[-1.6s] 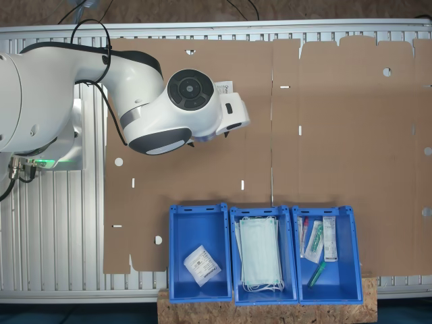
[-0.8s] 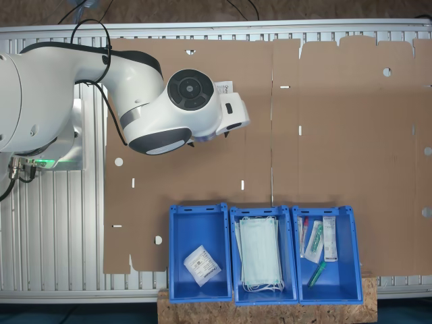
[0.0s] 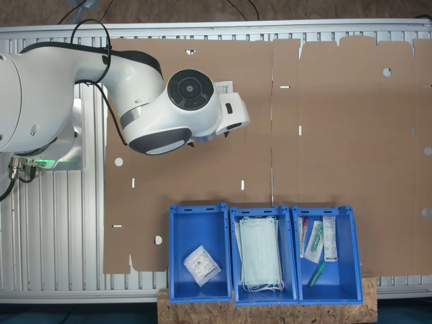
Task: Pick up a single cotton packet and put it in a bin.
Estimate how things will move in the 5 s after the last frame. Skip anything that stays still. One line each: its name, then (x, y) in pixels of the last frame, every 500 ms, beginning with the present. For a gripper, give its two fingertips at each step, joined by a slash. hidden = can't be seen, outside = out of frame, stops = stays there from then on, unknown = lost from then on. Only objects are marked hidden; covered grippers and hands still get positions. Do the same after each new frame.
gripper: (225, 135)/(195, 144) (225, 135)/(195, 144) (225, 135)/(195, 144) (225, 124)/(194, 132) (227, 111)/(196, 116) (231, 107)/(200, 109) (230, 103)/(200, 103) (229, 97)/(200, 97) stops

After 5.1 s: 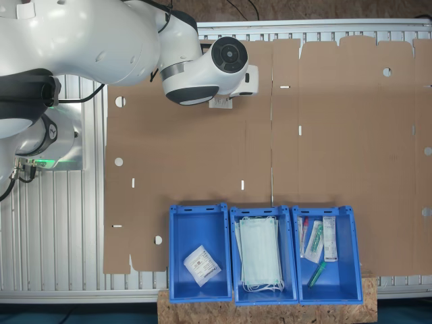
white cotton packet: (219, 95) (219, 95) (219, 95) (217, 95) (216, 95) (217, 95) (217, 95) (217, 95) (217, 95) (217, 96) (215, 102)
gripper: (230, 98)/(202, 97) (230, 98)/(202, 97) (230, 98)/(202, 97) (230, 98)/(202, 97) (230, 98)/(202, 97) (222, 97)/(211, 97) (218, 97)/(215, 97) (218, 97)/(215, 97) (218, 97)/(214, 97) (218, 97)/(215, 97) (222, 94)/(218, 93)

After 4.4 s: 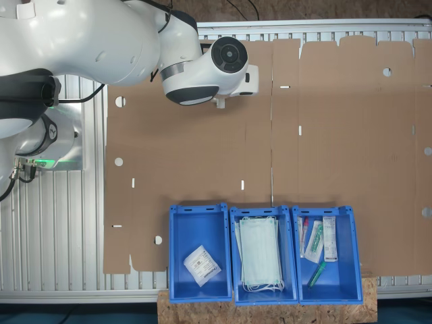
white cotton packet: (217, 95) (215, 101) (213, 107) (211, 113) hidden hidden hidden hidden hidden hidden hidden
gripper: (218, 97)/(214, 97) (221, 95)/(217, 95) (222, 92)/(218, 92) (208, 114)/(204, 113) (199, 153)/(194, 153) (197, 200)/(192, 199) (202, 234)/(198, 234) (194, 254)/(190, 253) stops

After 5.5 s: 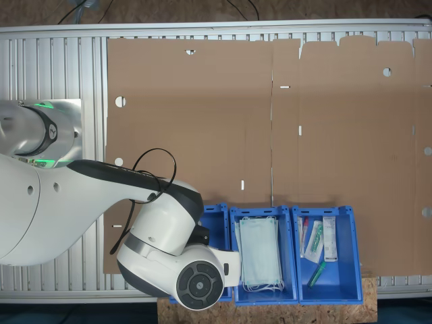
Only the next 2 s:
gripper: (194, 255)/(190, 255) (203, 255)/(181, 255) (208, 255)/(176, 255) stops

